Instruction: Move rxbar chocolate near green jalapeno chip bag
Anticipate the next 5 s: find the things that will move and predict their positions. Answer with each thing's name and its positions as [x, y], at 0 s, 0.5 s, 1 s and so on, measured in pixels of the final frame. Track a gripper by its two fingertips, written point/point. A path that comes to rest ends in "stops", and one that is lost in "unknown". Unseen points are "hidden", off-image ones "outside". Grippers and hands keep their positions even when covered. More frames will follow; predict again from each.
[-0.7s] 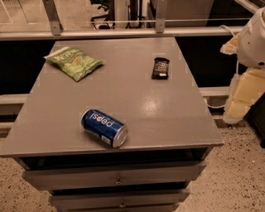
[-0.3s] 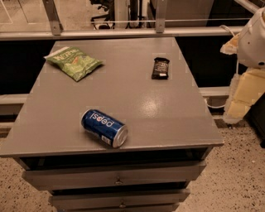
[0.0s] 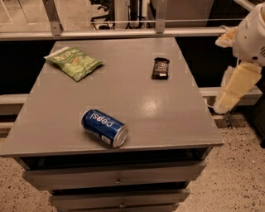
black RXBAR chocolate bar: [161, 68] [161, 68] [161, 68] [161, 68] [161, 68] [161, 68] [160, 67] [159, 65] [157, 63] [146, 61] [126, 62]
robot gripper with yellow fingers: [219, 109]/[218, 43] [198, 89]/[206, 37] [181, 79]/[195, 38] [167, 75]/[186, 42] [159, 73]/[181, 46] [157, 77]/[178, 51] [157, 75]/[173, 55] [158, 70]/[168, 58] [159, 65]/[162, 61] [147, 57]/[148, 54] [126, 51]/[127, 48]

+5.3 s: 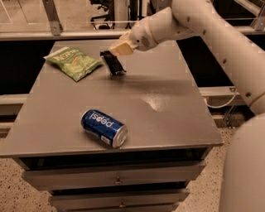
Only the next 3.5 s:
black RXBAR chocolate bar: [113, 63] [99, 62] [95, 62] [95, 65] [97, 71] [99, 77] stops
robot gripper with yellow fingers: [111, 51]/[113, 48] [94, 49]/[96, 47] [91, 51]/[93, 48] [93, 57]/[95, 50] [96, 70]/[100, 53] [98, 84]/[105, 56] [99, 89]/[107, 56] [126, 75]/[135, 43]

